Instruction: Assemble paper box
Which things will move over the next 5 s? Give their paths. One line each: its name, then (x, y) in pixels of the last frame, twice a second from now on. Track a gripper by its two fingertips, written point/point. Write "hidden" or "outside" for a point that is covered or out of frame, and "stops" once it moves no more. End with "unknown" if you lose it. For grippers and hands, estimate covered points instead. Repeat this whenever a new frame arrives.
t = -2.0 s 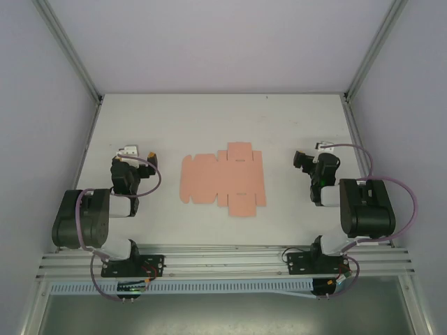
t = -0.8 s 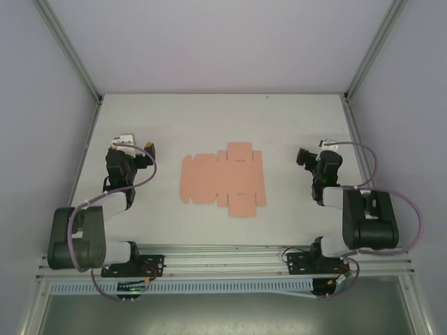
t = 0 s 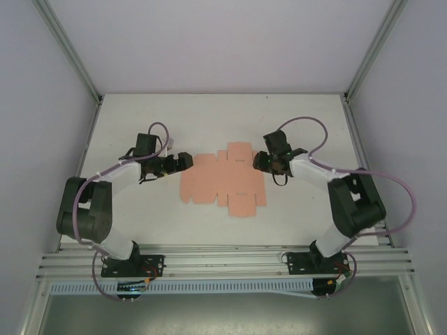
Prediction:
pink cardboard box blank: (225, 179) (226, 179) (223, 175) (229, 161) (233, 154) (230, 155) (226, 157) (225, 162) (226, 160) (229, 141) (235, 135)
robot's left gripper: (174, 166)/(192, 161) (180, 173)/(197, 167) (181, 173)/(199, 167) (194, 153)/(208, 148) (200, 139)/(208, 138) (202, 133)/(208, 132) (202, 133)/(207, 132) (200, 144)/(202, 144) (200, 150)/(200, 150) (202, 133)/(202, 133) (202, 131)/(202, 131)
robot's right gripper: (256, 161)/(265, 162) (255, 166)/(260, 167) (254, 164)/(257, 165) (255, 163)/(257, 164) (254, 163)/(257, 163) (254, 162)/(257, 163) (252, 162)/(254, 163) (253, 162)/(255, 163) (255, 166)/(267, 168) (267, 159)/(277, 161) (266, 147)/(274, 146)

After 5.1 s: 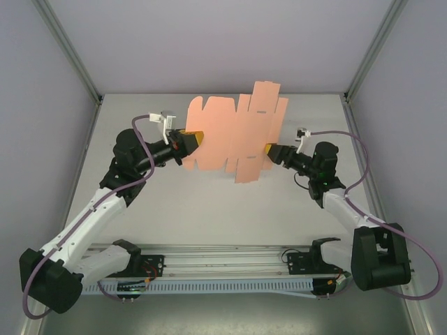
pink cardboard box blank: (236, 133) (235, 131) (232, 130) (228, 163) (223, 169) (219, 170) (218, 169) (212, 164) (207, 156) (209, 156) (212, 161)
robot's left gripper: (201, 131)/(201, 131) (198, 130)/(198, 130) (179, 133)/(198, 135) (163, 157)/(185, 151) (188, 124)/(204, 119) (209, 117)/(221, 113) (214, 128)/(227, 124) (218, 127)/(226, 121) (226, 121)/(228, 112) (224, 123)/(229, 115) (184, 127)/(199, 123)
robot's right gripper: (267, 144)/(274, 143) (270, 142)/(272, 141) (271, 138)/(271, 138) (256, 148)/(256, 148) (243, 140)/(243, 140) (239, 140)/(239, 140) (241, 137)/(241, 137) (237, 139)/(237, 138) (238, 140)/(238, 140) (237, 142)/(237, 141) (243, 137)/(243, 137)

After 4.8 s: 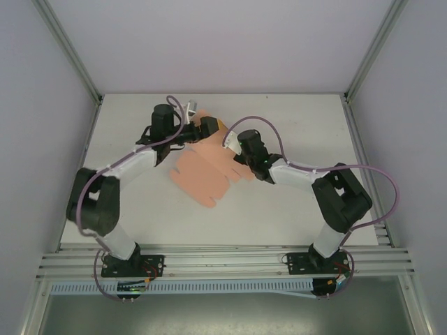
pink cardboard box blank: (211, 161) (214, 162) (216, 163) (217, 163) (216, 166) (219, 167) (221, 168) (222, 167) (225, 167) stops
robot's left gripper: (211, 128)/(222, 123) (180, 145)/(193, 141) (189, 147)/(196, 147) (195, 150)/(196, 150) (202, 154)/(203, 154) (206, 156)/(212, 159) (208, 156)/(216, 159) (195, 169)/(201, 169) (202, 180)/(202, 180) (202, 179)/(202, 179) (200, 171)/(202, 171)
robot's right gripper: (241, 139)/(241, 139) (242, 135)/(242, 135) (240, 136)/(240, 136) (242, 136)/(242, 136) (238, 138)/(238, 138) (232, 140)/(232, 140) (234, 140)/(234, 139) (240, 136)/(240, 135) (236, 136)/(236, 136) (233, 147)/(233, 147) (235, 146)/(235, 146)

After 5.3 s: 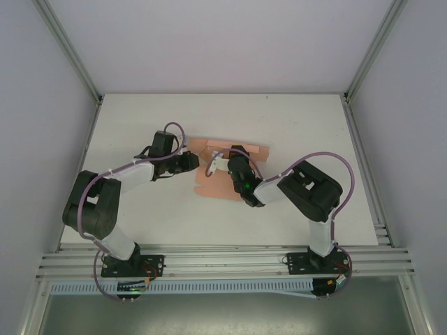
pink cardboard box blank: (226, 166) (226, 166) (226, 167) (226, 167) (226, 167) (226, 168) (228, 170) (229, 171) (230, 173) stops
robot's left gripper: (197, 161)/(199, 160) (195, 146)/(197, 145) (209, 150)/(211, 150) (176, 120)/(191, 124) (188, 133)/(196, 142) (192, 137)/(195, 141) (199, 144)/(200, 144) (213, 153)/(214, 153) (206, 157)/(212, 161) (168, 144)/(187, 144) (187, 152)/(197, 153)

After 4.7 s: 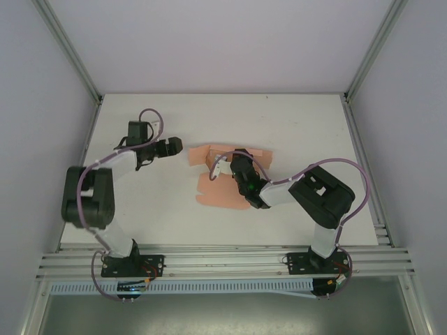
pink cardboard box blank: (230, 174) (232, 177) (232, 183) (234, 180) (235, 174) (234, 171) (235, 172) (235, 172) (233, 172) (231, 172) (229, 172)
robot's left gripper: (164, 146)/(180, 143) (197, 165)/(206, 167) (205, 165)/(212, 171) (203, 174)/(210, 181) (206, 156)/(213, 163) (208, 154)/(216, 162) (212, 151)/(221, 161) (215, 150)/(224, 160) (220, 148)/(223, 151) (221, 145)/(221, 145) (216, 146)/(217, 147)
robot's right gripper: (238, 148)/(238, 148) (238, 150)/(238, 150) (237, 156)/(237, 155) (237, 161)/(237, 161) (241, 146)/(241, 146) (240, 147)/(240, 147) (242, 148)/(242, 148) (242, 148)/(242, 148) (244, 148)/(244, 148) (243, 149)/(243, 149) (240, 149)/(240, 149)

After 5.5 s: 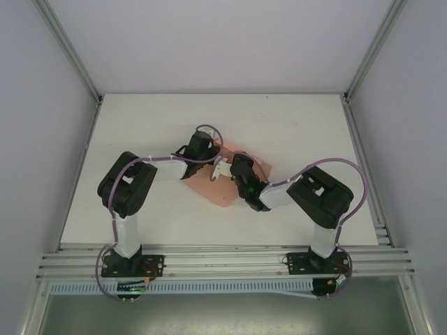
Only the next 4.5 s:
pink cardboard box blank: (226, 172) (226, 172) (225, 172) (225, 172) (225, 170) (221, 166) (217, 161) stops
robot's left gripper: (211, 147)/(216, 148) (210, 154)/(215, 155) (208, 153)/(215, 154) (211, 150)/(216, 151) (213, 149)/(213, 150) (202, 143)/(203, 144) (201, 142)/(202, 142) (202, 144)/(203, 144) stops
robot's right gripper: (238, 151)/(238, 151) (237, 151)/(237, 151) (237, 151)/(237, 151) (237, 152)/(237, 151) (237, 150)/(237, 150) (235, 143)/(249, 126) (258, 125)/(286, 114) (242, 138)/(266, 125) (231, 132)/(257, 127) (248, 136)/(276, 135)

